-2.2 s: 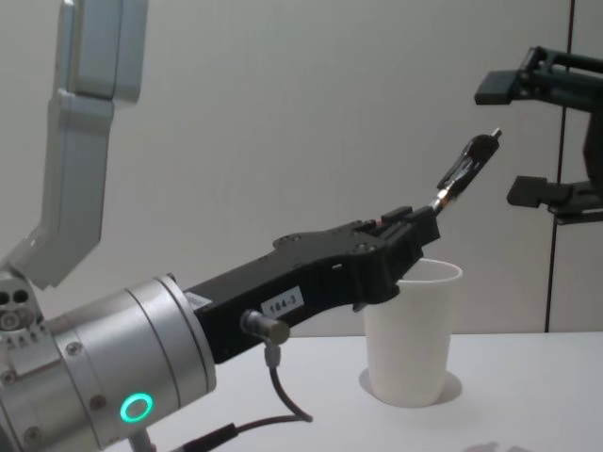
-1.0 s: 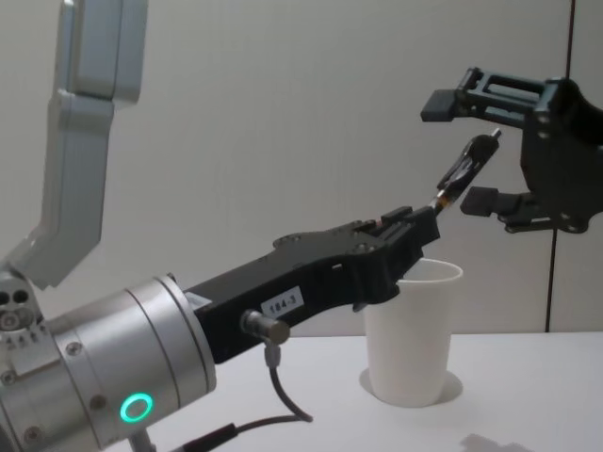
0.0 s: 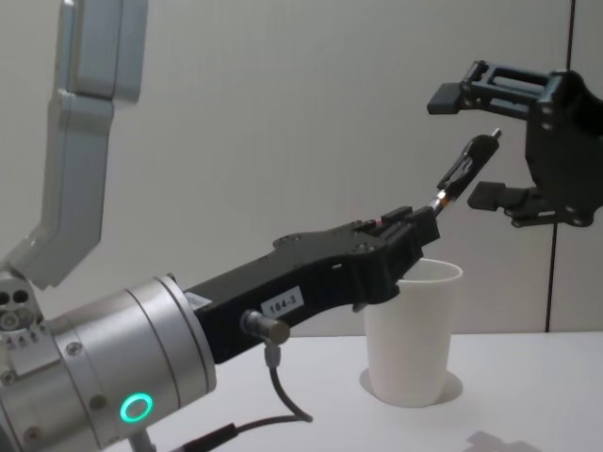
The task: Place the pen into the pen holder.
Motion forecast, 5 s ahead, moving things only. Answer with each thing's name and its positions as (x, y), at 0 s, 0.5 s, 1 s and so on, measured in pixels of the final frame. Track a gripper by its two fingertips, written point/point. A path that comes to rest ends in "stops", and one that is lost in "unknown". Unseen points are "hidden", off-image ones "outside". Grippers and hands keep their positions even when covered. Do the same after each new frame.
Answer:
black ballpoint pen: (431, 217) (431, 217) (431, 217) (431, 217) (430, 216) (428, 215) (425, 211) (446, 211) (466, 212) (487, 212) (489, 180)
left gripper: (411, 218)/(432, 222) (411, 218)/(432, 222) (411, 218)/(432, 222) (411, 218)/(432, 222) (411, 218)/(432, 222) (411, 218)/(432, 221) (407, 219)/(441, 223) (397, 220)/(453, 224) (388, 220)/(465, 224) (378, 220)/(478, 225) (378, 220)/(478, 225)
right gripper: (432, 107)/(472, 201) (430, 107)/(470, 201) (429, 108)/(469, 200) (430, 112)/(464, 192) (437, 131)/(456, 176) (444, 142)/(454, 163) (443, 141)/(453, 162) (464, 144)/(474, 164) (484, 147)/(495, 166) (505, 150)/(515, 169) (504, 118)/(514, 132)

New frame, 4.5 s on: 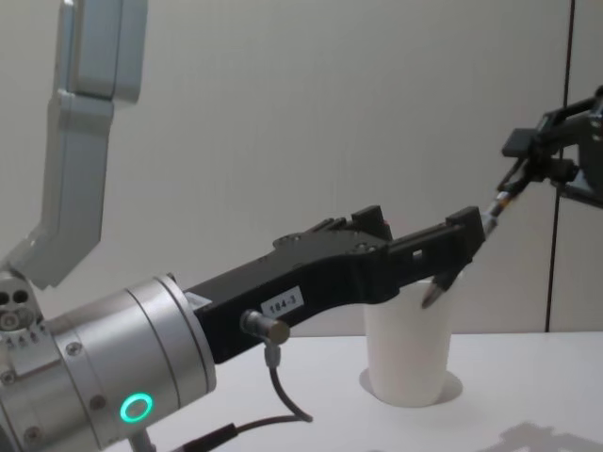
black ballpoint pen: (487, 212) (489, 180) (491, 148) (493, 117) (477, 135) (461, 153) (443, 182) (425, 218) (404, 263) (385, 312) (385, 312)
white paper cup: (410, 331) (410, 331) (410, 331) (410, 331) (410, 331) (410, 331) (405, 330) (398, 327) stops
right gripper: (505, 150)/(515, 169) (504, 118)/(514, 132) (503, 86)/(513, 96) (501, 54)/(513, 59) (481, 71)/(493, 74) (461, 88)/(474, 88) (439, 117)/(453, 117) (415, 155)/(431, 154) (392, 180)/(422, 180) (374, 183)/(436, 184) (404, 148)/(469, 154)

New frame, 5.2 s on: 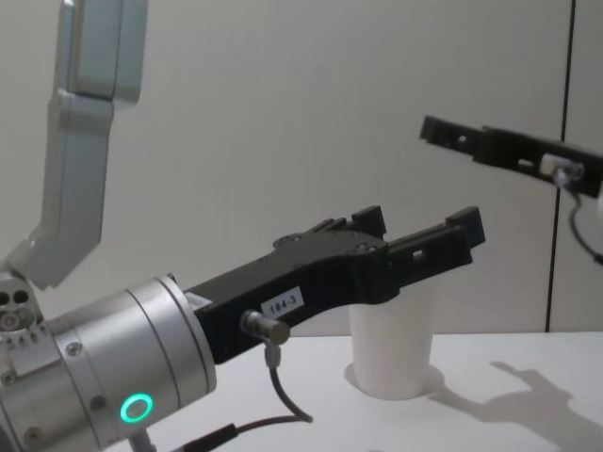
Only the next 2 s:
left gripper: (378, 220)/(478, 225) (338, 222)/(434, 233) (298, 223)/(391, 241) (249, 213)/(339, 238) (219, 202)/(307, 231)
right gripper: (424, 128)/(486, 137) (449, 163)/(520, 167) (473, 197)/(553, 196) (503, 232)/(588, 224) (517, 247)/(601, 235)

